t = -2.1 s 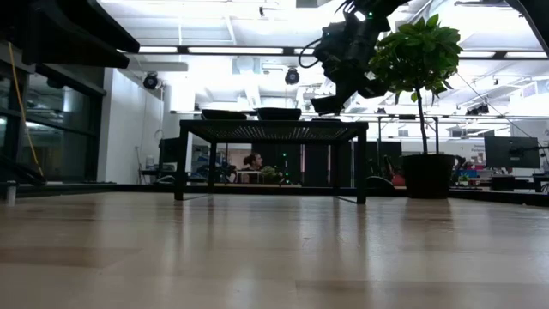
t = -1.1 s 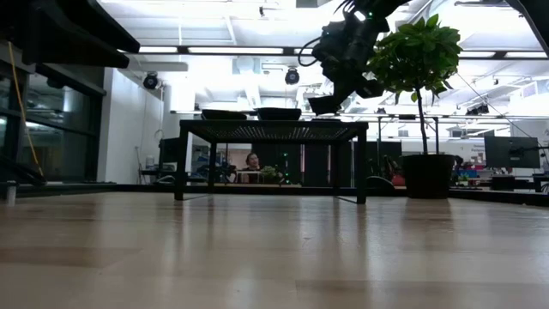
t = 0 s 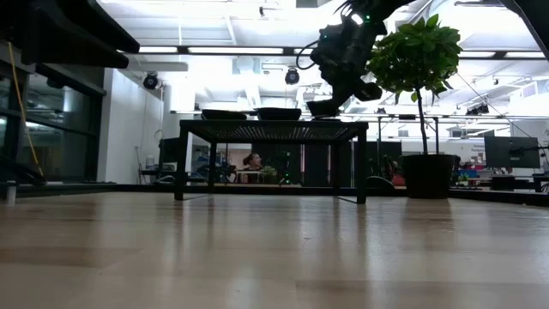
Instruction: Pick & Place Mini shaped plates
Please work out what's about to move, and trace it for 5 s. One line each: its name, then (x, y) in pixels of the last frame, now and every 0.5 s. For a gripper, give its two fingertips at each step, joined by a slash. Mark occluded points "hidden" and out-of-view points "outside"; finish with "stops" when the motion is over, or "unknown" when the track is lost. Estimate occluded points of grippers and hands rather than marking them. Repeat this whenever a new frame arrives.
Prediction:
small dark square dish: (323, 108) (323, 109) (324, 111) (325, 115) (325, 118) stops
robot's left gripper: (136, 48)/(126, 61) (136, 48)/(126, 61) (136, 48)/(126, 61) (136, 48)/(126, 61) (134, 51)/(123, 64) (126, 60)/(112, 70) (30, 110)/outside outside outside outside outside
robot's right gripper: (334, 109)/(334, 109) (335, 111)/(335, 111) (333, 109)/(334, 110) (332, 109)/(336, 111) (343, 110)/(347, 113) (346, 85)/(350, 87) (346, 68)/(348, 70) (351, 31)/(354, 31) outside stops

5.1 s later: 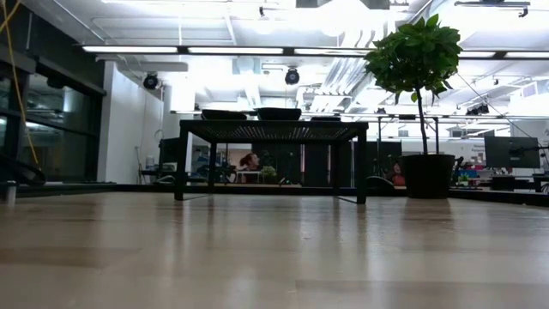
shallow dark rounded plate: hidden hidden hidden (5, 101) (97, 83) (167, 64) (206, 59) (210, 77) (214, 94) (219, 100) (218, 102)
robot's left gripper: outside outside outside (0, 91)/(0, 91) (113, 75)/(113, 75) (181, 62)/(181, 62) (215, 54)/(215, 54) (214, 72)/(214, 72) (210, 92)/(210, 92) (224, 89)/(224, 89) (218, 102)/(218, 102)
robot's right gripper: outside outside outside outside outside outside outside (382, 15)/(383, 19) (390, 12)/(387, 20) (395, 23)/(391, 31) (401, 34)/(396, 41)

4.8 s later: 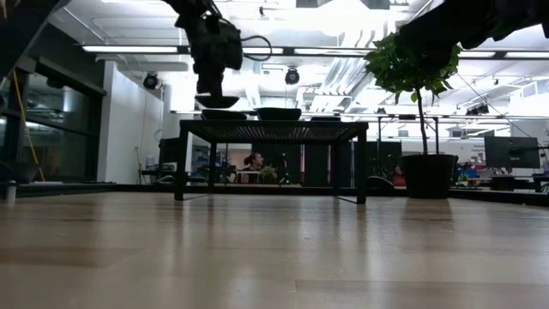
shallow dark rounded plate: (217, 102) (220, 103) (221, 106) (221, 109) (222, 111) stops
robot's left gripper: (218, 100)/(218, 100) (222, 102)/(222, 102) (227, 105)/(227, 105) (222, 109)/(222, 109) (222, 109)/(222, 108) (220, 111)/(221, 109) (221, 99)/(220, 96) (211, 73)/(206, 71) (178, 65)/(172, 63) (160, 82)/(152, 82) (149, 74)/(142, 76)
robot's right gripper: (399, 32)/(394, 39) (402, 36)/(396, 43) (403, 39)/(397, 46) (403, 41)/(398, 48) (403, 41)/(398, 48) (403, 42)/(398, 48) (403, 49)/(398, 55) (431, 57)/(426, 63) (435, 36)/(429, 42) (429, 40)/(424, 46) (430, 54)/(424, 60)

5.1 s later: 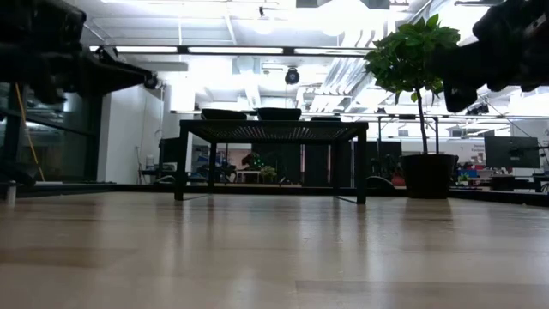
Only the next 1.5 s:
robot's left gripper: (149, 79)/(142, 83) (146, 94)/(139, 100) stops
robot's right gripper: (430, 59)/(425, 65) (430, 91)/(426, 96) stops

